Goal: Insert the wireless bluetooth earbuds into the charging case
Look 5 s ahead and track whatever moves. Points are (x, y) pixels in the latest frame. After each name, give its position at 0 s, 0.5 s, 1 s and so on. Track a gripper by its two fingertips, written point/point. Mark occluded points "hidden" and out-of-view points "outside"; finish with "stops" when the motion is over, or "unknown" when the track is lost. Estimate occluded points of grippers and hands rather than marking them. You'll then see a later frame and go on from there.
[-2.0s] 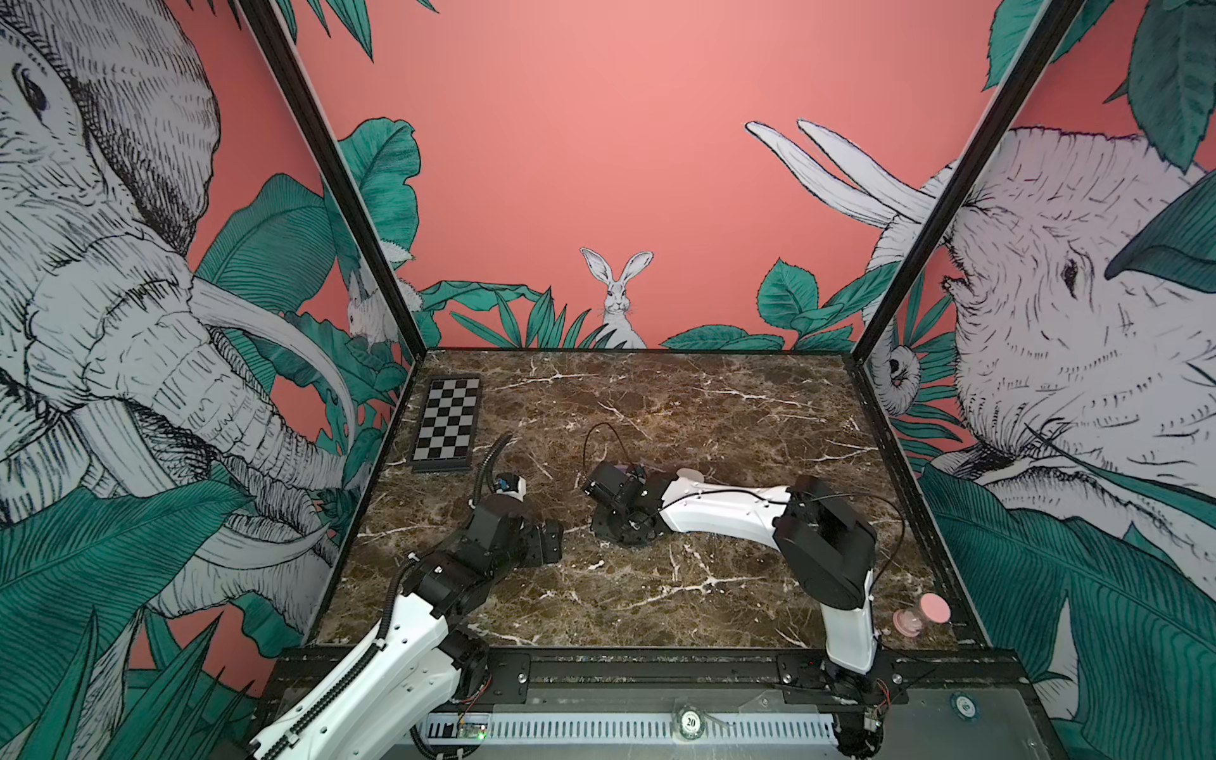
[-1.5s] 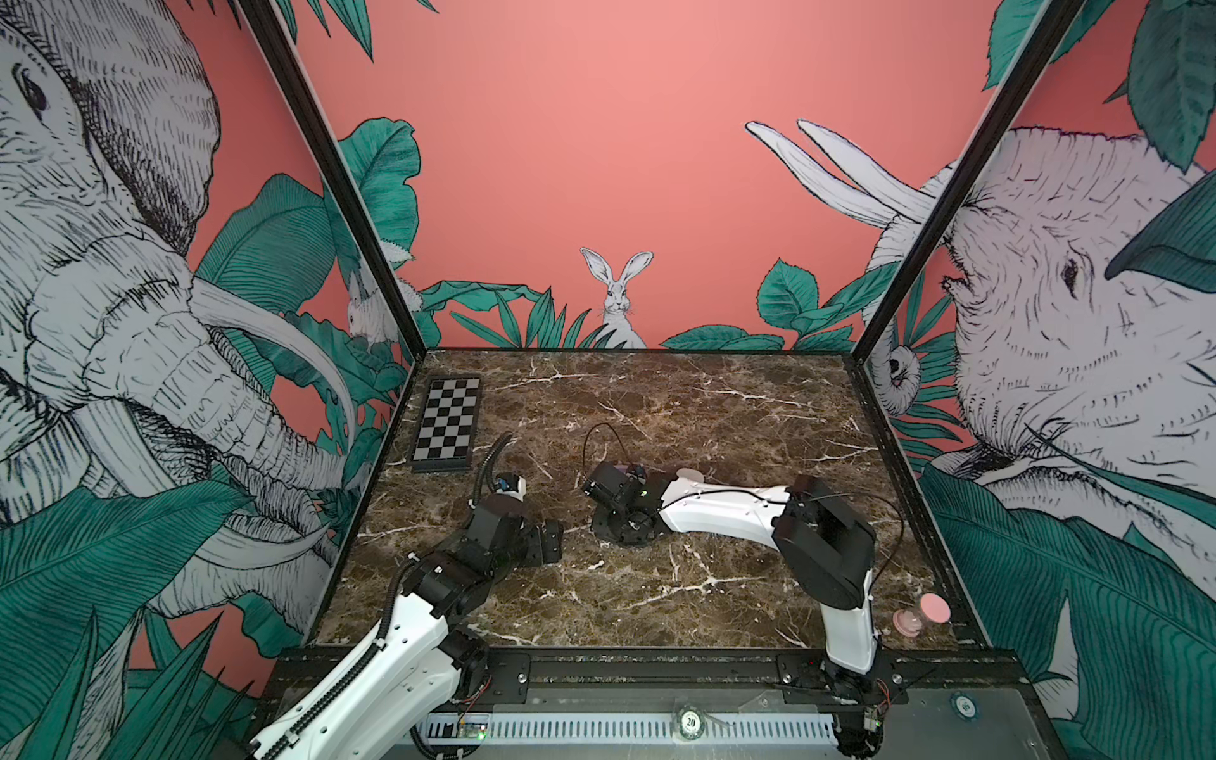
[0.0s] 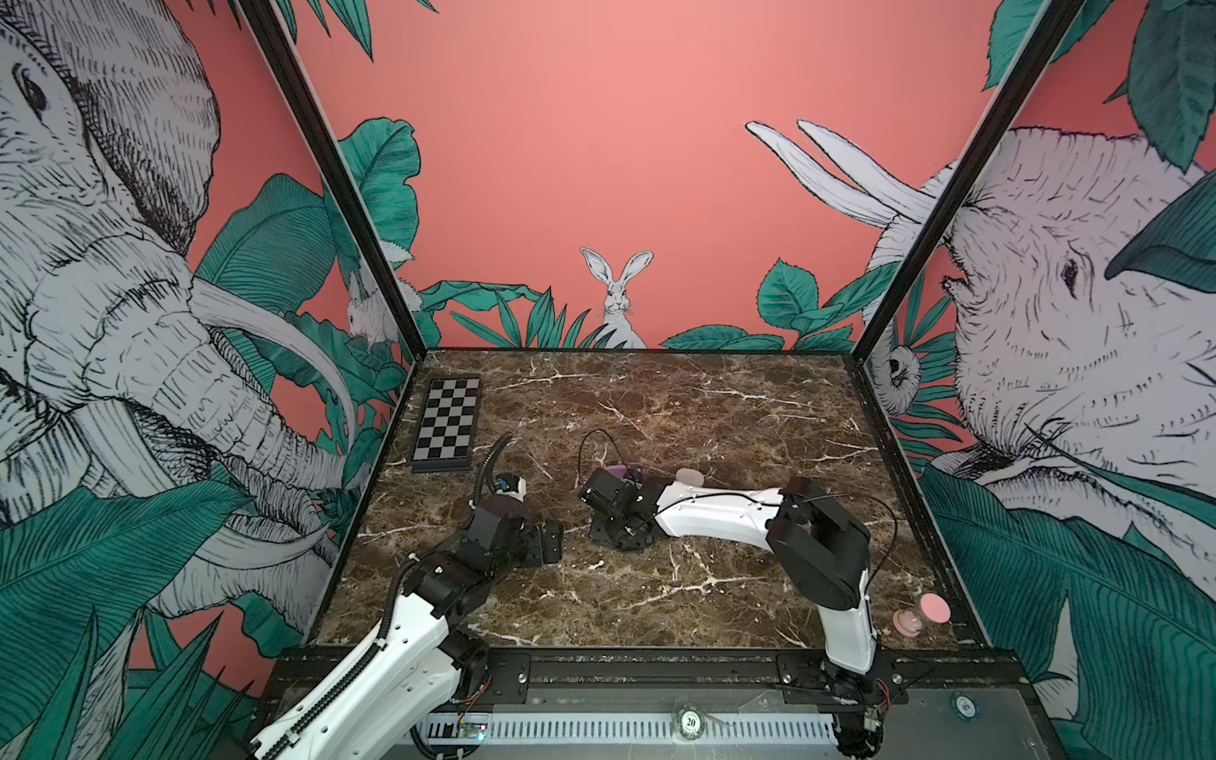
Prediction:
robot's left gripper: (517, 529)/(562, 526) (517, 529)/(562, 527) (517, 530)/(562, 527) (517, 530)/(563, 527) (517, 528)/(563, 525) (524, 527)/(569, 527) (530, 517)/(574, 521) stops
robot's right gripper: (601, 538)/(611, 541) (600, 537)/(609, 540) (597, 535)/(607, 538) (597, 534)/(604, 536) (604, 525)/(609, 526) (613, 507)/(619, 508) (610, 493)/(616, 494) stops

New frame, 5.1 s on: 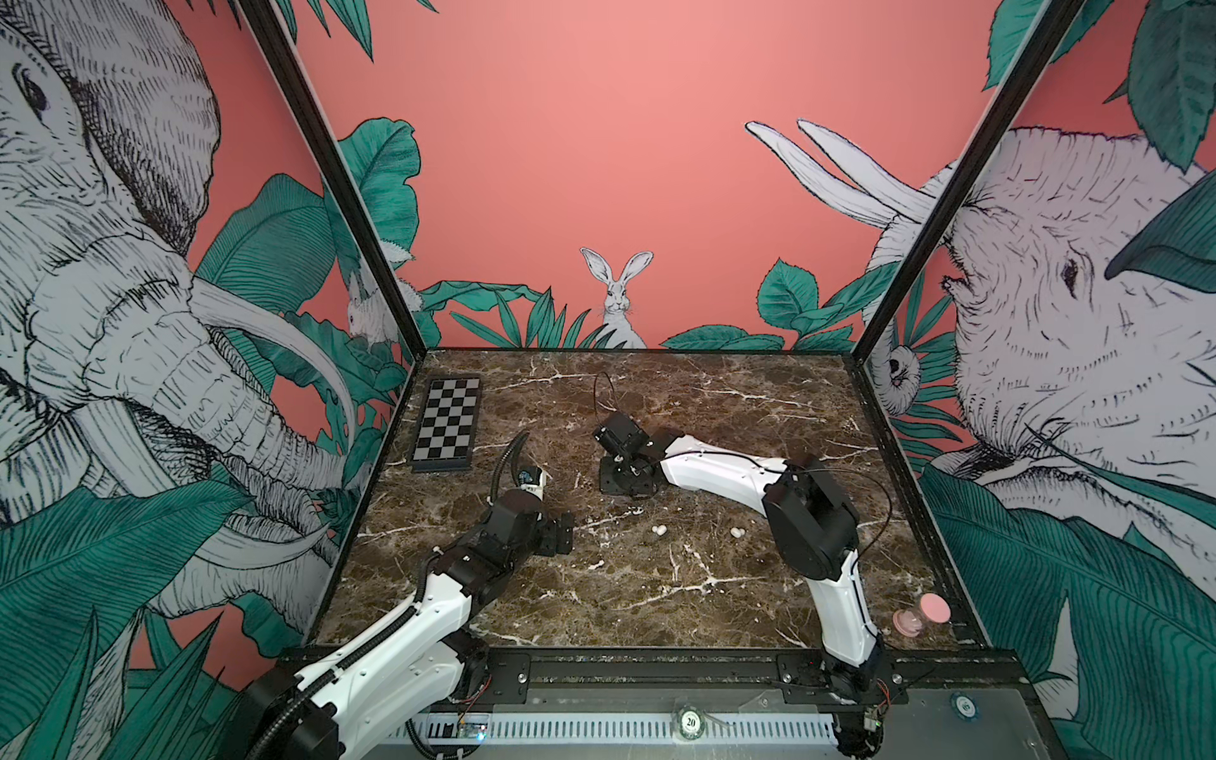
robot's right gripper: (609, 485)/(615, 486) (610, 486)/(615, 487) (610, 487)/(615, 487) (609, 487)/(616, 487) (607, 486)/(616, 487) (600, 480)/(615, 483) (598, 464)/(618, 467) (619, 465)/(642, 467) (614, 477)/(636, 479) stops

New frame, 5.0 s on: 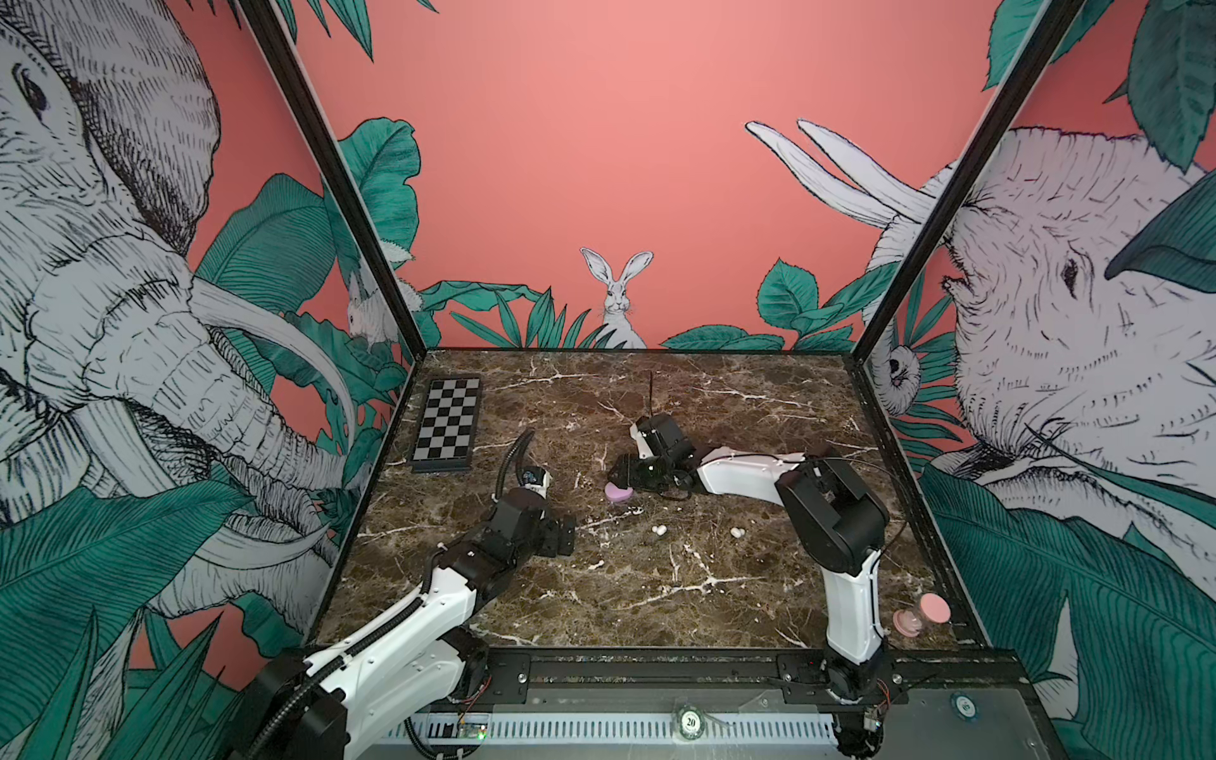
robot's left gripper: (530, 511)/(575, 517) (530, 511)/(575, 518) (530, 512)/(575, 518) (530, 503)/(575, 502) (557, 492)/(602, 502) (580, 488)/(622, 509) (613, 492)/(651, 526) stops
robot's right gripper: (606, 479)/(628, 483) (606, 486)/(628, 490) (612, 486)/(634, 490) (662, 444)/(707, 451) (691, 469)/(740, 477) (677, 476)/(720, 485) (674, 470)/(712, 480) (675, 475)/(707, 483) stops

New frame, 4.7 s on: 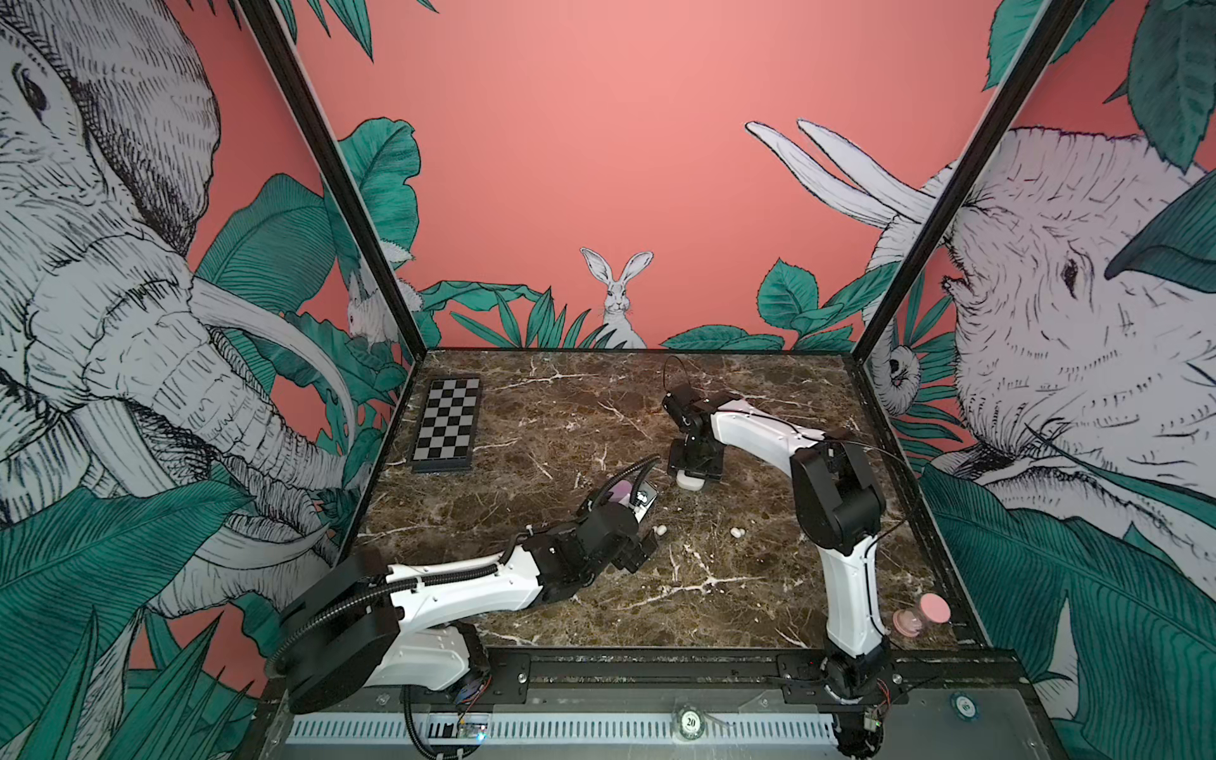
robot's left gripper: (613, 492)/(650, 527) (614, 490)/(652, 524) (628, 470)/(665, 512) (600, 464)/(631, 512) (613, 480)/(636, 530) (625, 489)/(643, 542) stops
robot's right gripper: (676, 475)/(703, 481) (676, 476)/(701, 481) (673, 471)/(698, 477) (674, 465)/(699, 470) (659, 481)/(682, 478) (637, 511)/(656, 502) (629, 520)/(646, 508) stops

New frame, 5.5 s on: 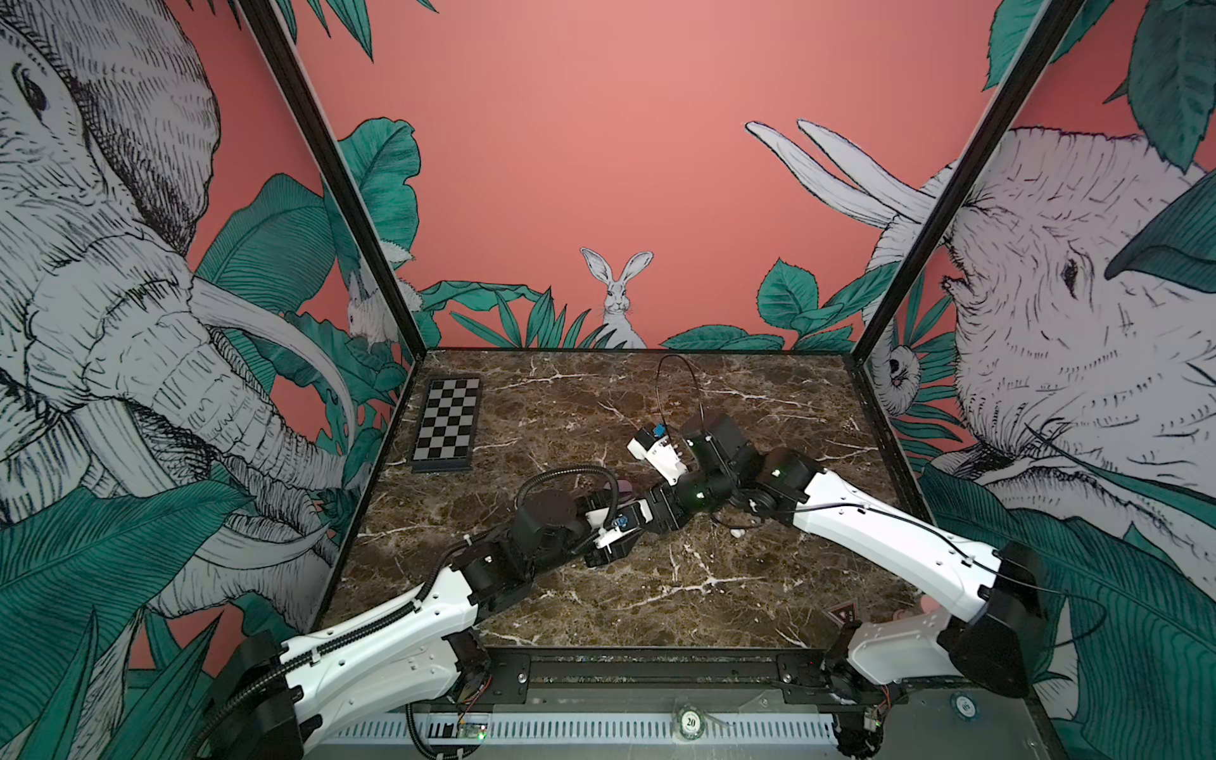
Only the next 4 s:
robot's left gripper: (628, 491)/(641, 525) (629, 495)/(639, 522) (630, 497)/(638, 521) (630, 498)/(638, 520) (628, 499)/(636, 521) (628, 498)/(636, 520) (630, 500)/(637, 522) (637, 519)/(642, 543) (649, 540)/(651, 565)
robot's right gripper: (622, 521)/(639, 507) (621, 520)/(638, 507) (620, 521)/(636, 508) (619, 520)/(636, 508) (617, 520)/(633, 508) (616, 521)/(637, 506) (618, 522)/(646, 501) (644, 512)/(673, 483) (668, 552)/(680, 502)

